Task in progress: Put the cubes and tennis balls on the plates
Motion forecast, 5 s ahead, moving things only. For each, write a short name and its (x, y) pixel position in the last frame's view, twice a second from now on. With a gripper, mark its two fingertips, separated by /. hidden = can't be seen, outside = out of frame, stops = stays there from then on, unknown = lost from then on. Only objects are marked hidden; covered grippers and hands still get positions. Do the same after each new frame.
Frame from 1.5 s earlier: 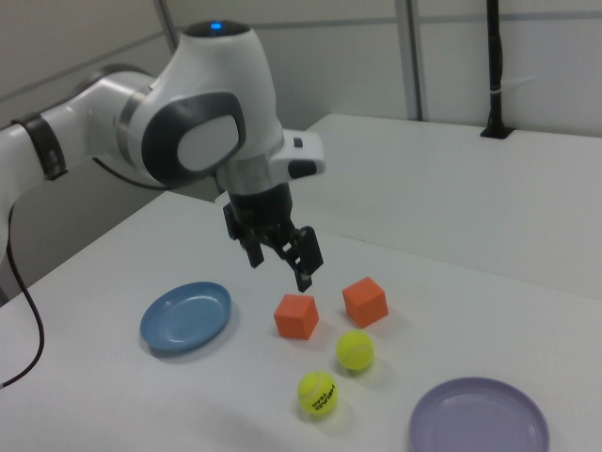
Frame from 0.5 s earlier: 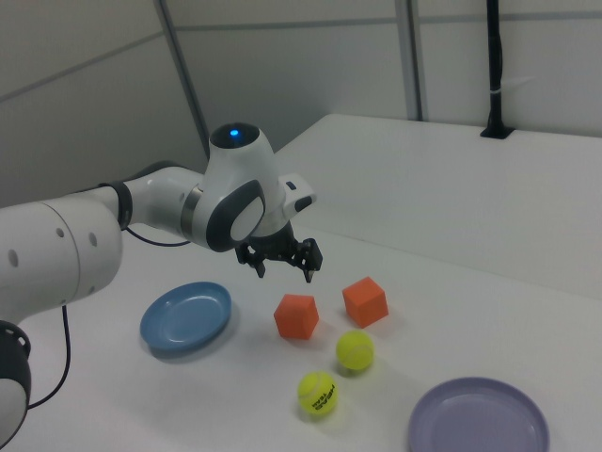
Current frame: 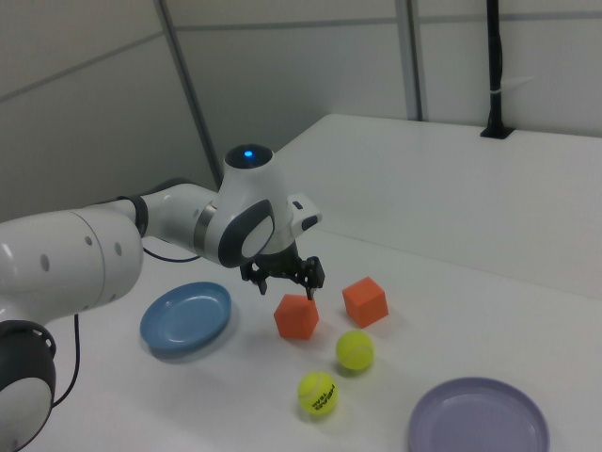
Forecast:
orange cube: (296, 316) (295, 316) (294, 316) (292, 314) (262, 305) (196, 293) (161, 290) (165, 298) (169, 306) stops
gripper: (311, 297)/(268, 293) (310, 308)/(268, 303) (314, 314)/(273, 309) (309, 321)/(280, 318) (277, 287)/(249, 286) (184, 274)/(157, 276) (173, 295)/(146, 297) (185, 290)/(147, 291) (249, 243)/(212, 237) (330, 258)/(303, 233) (359, 286)/(334, 260)

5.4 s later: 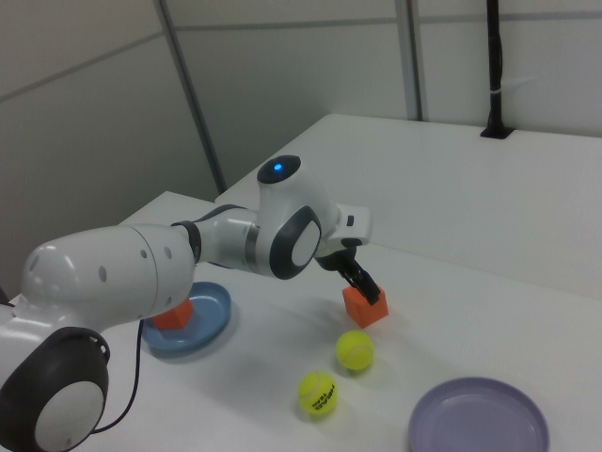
orange cube: (365, 302) (365, 295) (366, 288) (297, 285) (210, 283) (170, 284) (163, 287) (174, 299) (194, 315) stops
gripper: (375, 301)/(349, 276) (378, 315)/(352, 290) (375, 313)/(357, 297) (280, 233)/(259, 224) (186, 275)/(163, 273) (179, 289)/(157, 288) (177, 294)/(146, 293) (196, 263)/(160, 260) (245, 274)/(206, 267) (287, 317)/(247, 306) (321, 369)/(279, 353)

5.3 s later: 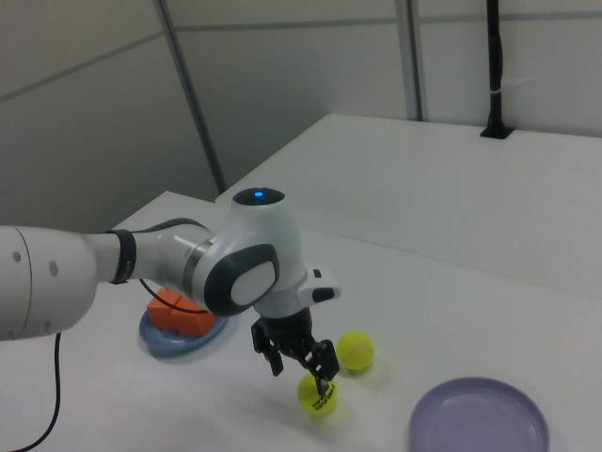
yellow tennis ball with logo: (318, 394) (318, 394) (321, 389) (333, 367) (345, 346) (388, 361) (432, 377) (466, 390) (466, 398) (466, 405) (466, 410)
purple plate: (479, 430) (479, 430) (479, 430) (479, 430) (479, 430) (474, 428) (470, 426) stops
gripper: (323, 392)/(281, 375) (336, 395)/(294, 376) (338, 411)/(301, 393) (332, 408)/(303, 394) (358, 362)/(329, 348) (440, 379)/(408, 359) (470, 404)/(439, 385) (481, 410)/(439, 382) (404, 341)/(358, 316) (368, 332)/(327, 313) (373, 346)/(332, 325)

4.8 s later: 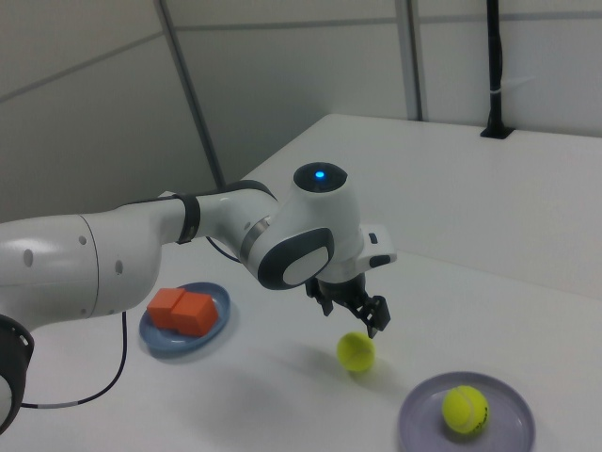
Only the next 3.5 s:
yellow tennis ball: (356, 351) (356, 352) (357, 351) (370, 361) (391, 381) (410, 402) (423, 423) (425, 432)
gripper: (373, 335)/(332, 315) (372, 366)/(333, 344) (369, 368)/(340, 352) (392, 341)/(362, 325) (419, 393)/(385, 375) (428, 419)/(393, 400) (444, 436)/(396, 408) (363, 344)/(317, 319)

